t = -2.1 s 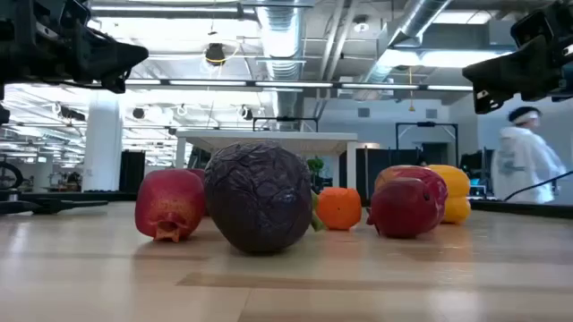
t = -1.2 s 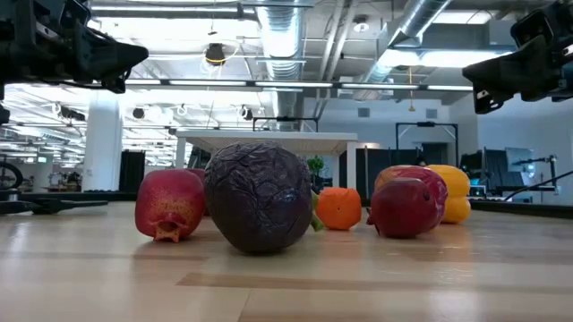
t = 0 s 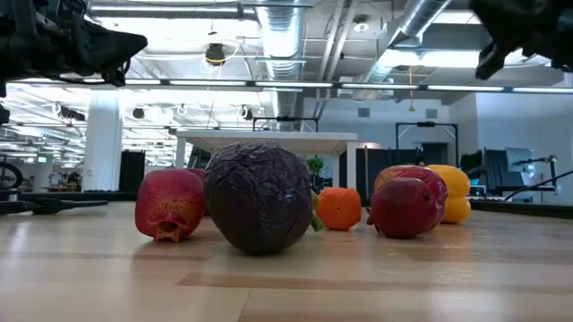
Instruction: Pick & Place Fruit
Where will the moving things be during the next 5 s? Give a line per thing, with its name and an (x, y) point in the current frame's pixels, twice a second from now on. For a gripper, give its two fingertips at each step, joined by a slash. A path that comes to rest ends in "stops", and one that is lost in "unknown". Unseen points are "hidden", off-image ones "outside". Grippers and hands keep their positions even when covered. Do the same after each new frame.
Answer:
red bowl with gray rim: hidden hidden hidden hidden hidden hidden (261, 40) (263, 73) (266, 108) (272, 114) (271, 112)
purple cabbage: (259, 197) (259, 197) (259, 197) (259, 197) (259, 197) (242, 199) (225, 202) stops
red pomegranate: (404, 207) (404, 207) (404, 207) (404, 207) (404, 207) (380, 207) (356, 206) (351, 206) stops
robot's left gripper: (146, 43)/(146, 43) (151, 45)/(151, 45) (154, 54)/(154, 54) (160, 67)/(160, 67) (161, 64)/(161, 63) (156, 46)/(156, 46) (155, 39)/(155, 39) (159, 49)/(159, 49) (165, 62)/(165, 62) (165, 58)/(165, 58) (165, 57)/(165, 57)
robot's right gripper: (469, 2)/(467, 4) (462, 35)/(454, 54) outside outside outside (451, 96)/(448, 99) (303, 26)/(303, 28) (299, 79)/(300, 80) (301, 99)/(302, 100) (303, 106)/(305, 108) (302, 106)/(306, 112)

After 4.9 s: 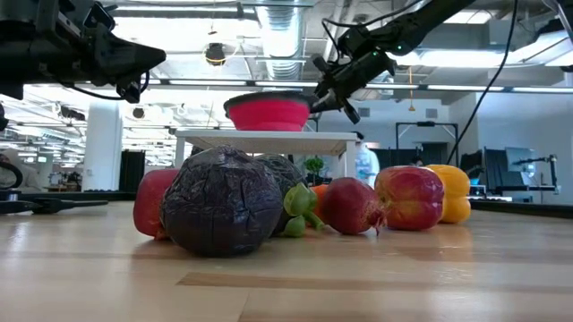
robot's left gripper: (165, 58)/(165, 58) (165, 57)/(165, 57) (165, 57)/(165, 57) (165, 66)/(165, 66) (176, 97)/(168, 94) (204, 151)/(201, 158) (199, 181)/(215, 183) (196, 187)/(214, 190) (194, 181)/(198, 183) (191, 163)/(195, 145) (193, 162)/(197, 144)
robot's right gripper: (302, 107)/(305, 111) (301, 87)/(310, 99) (329, 57)/(335, 63) (356, 36)/(354, 49) (303, 75)/(302, 105) (284, 77)/(286, 112) (284, 78)/(286, 113) (284, 78)/(286, 113) (284, 79)/(286, 114) (220, 127)/(228, 123) (214, 122)/(218, 112)

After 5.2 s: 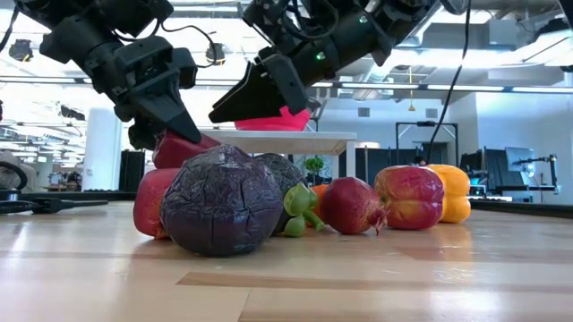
dark red bell pepper: (189, 155) (189, 155) (189, 154) (192, 152) (191, 151) (192, 121) (242, 63) (290, 21) (286, 10) (284, 9) (281, 6)
robot's left gripper: (193, 162)/(197, 143) (193, 162)/(197, 144) (195, 161)/(199, 142) (200, 156)/(205, 134) (221, 98)/(215, 64) (184, 4)/outside (182, 26)/outside (237, 51)/(242, 35) (249, 4)/outside (263, 10)/outside (281, 7)/outside
robot's right gripper: (211, 117)/(215, 109) (205, 156)/(208, 141) (191, 157)/(197, 140) (192, 154)/(199, 144) (196, 163)/(209, 159) (168, 109)/(192, 121) (263, 47)/(277, 69) (291, 6)/(294, 39) outside/(291, 21) outside/(286, 19) outside/(277, 9)

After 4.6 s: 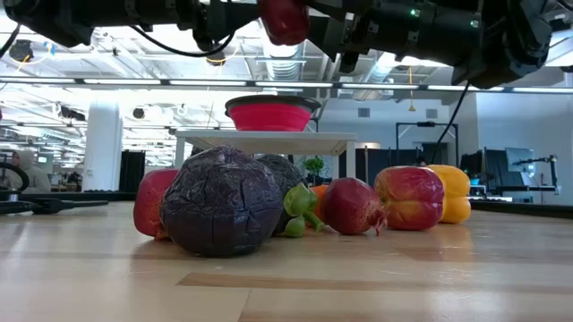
dark red bell pepper: (284, 9) (280, 5) (277, 3) (276, 7) (275, 11) (276, 24) (262, 17) (269, 28) hidden hidden hidden
robot's left gripper: (265, 10)/outside (281, 6)/outside outside outside outside (273, 14)/outside (259, 9)/outside (265, 25)/(276, 20) (263, 90)/(275, 89) (261, 112)/(274, 112) (258, 114)/(272, 113)
robot's right gripper: outside/(286, 19) outside/(277, 9) outside/(278, 11) outside/(280, 17) outside/(279, 17) (283, 34)/(290, 63) (321, 45)/(330, 67) (278, 71)/(294, 94) (268, 65)/(285, 90) stops

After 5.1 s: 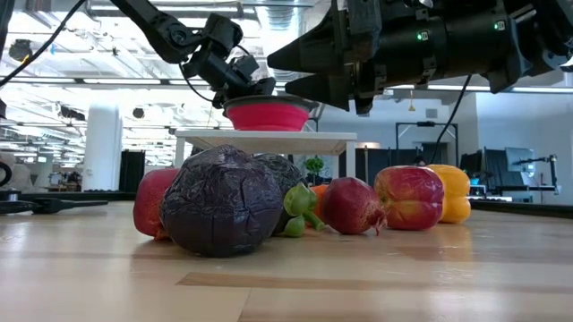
red and orange bell pepper: (410, 198) (410, 198) (410, 198) (410, 198) (409, 198) (412, 198) (429, 199) (392, 165) (355, 131) hidden hidden
robot's left gripper: (257, 114)/(272, 113) (256, 113)/(274, 112) (254, 72)/(270, 69) (285, 28)/(289, 14) (237, 98)/(235, 82) (223, 123)/(225, 108) (227, 114)/(230, 98) (227, 113)/(230, 97) (228, 112)/(231, 96) stops
robot's right gripper: (269, 65)/(285, 90) (268, 64)/(285, 91) (269, 64)/(285, 91) (302, 32)/(316, 52) (397, 67)/(398, 90) (403, 175)/(389, 168) (397, 206)/(384, 197) (408, 207)/(399, 201) (317, 115)/(313, 122) (260, 23)/(270, 33) (269, 97)/(280, 99)

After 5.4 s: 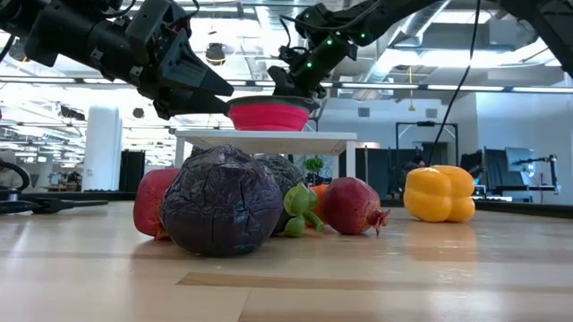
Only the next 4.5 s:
yellow bell pepper: (439, 194) (439, 194) (439, 194) (439, 194) (441, 194) (446, 194) (451, 194) (441, 186) (344, 77) (292, 3)
robot's left gripper: (229, 108)/(232, 93) (230, 107)/(233, 92) (228, 105)/(230, 89) (229, 105)/(232, 90) (230, 107)/(234, 93) (230, 107)/(234, 93) (217, 128)/(219, 116) (216, 127)/(219, 115) (222, 112)/(225, 96) (244, 13)/outside
robot's right gripper: (270, 107)/(281, 109) (269, 103)/(282, 105) (289, 50)/(294, 50) (391, 100)/(391, 102) (411, 128)/(413, 133) (418, 140)/(443, 157) (406, 189)/(441, 195) (430, 218)/(451, 216) (268, 68)/(277, 95) outside

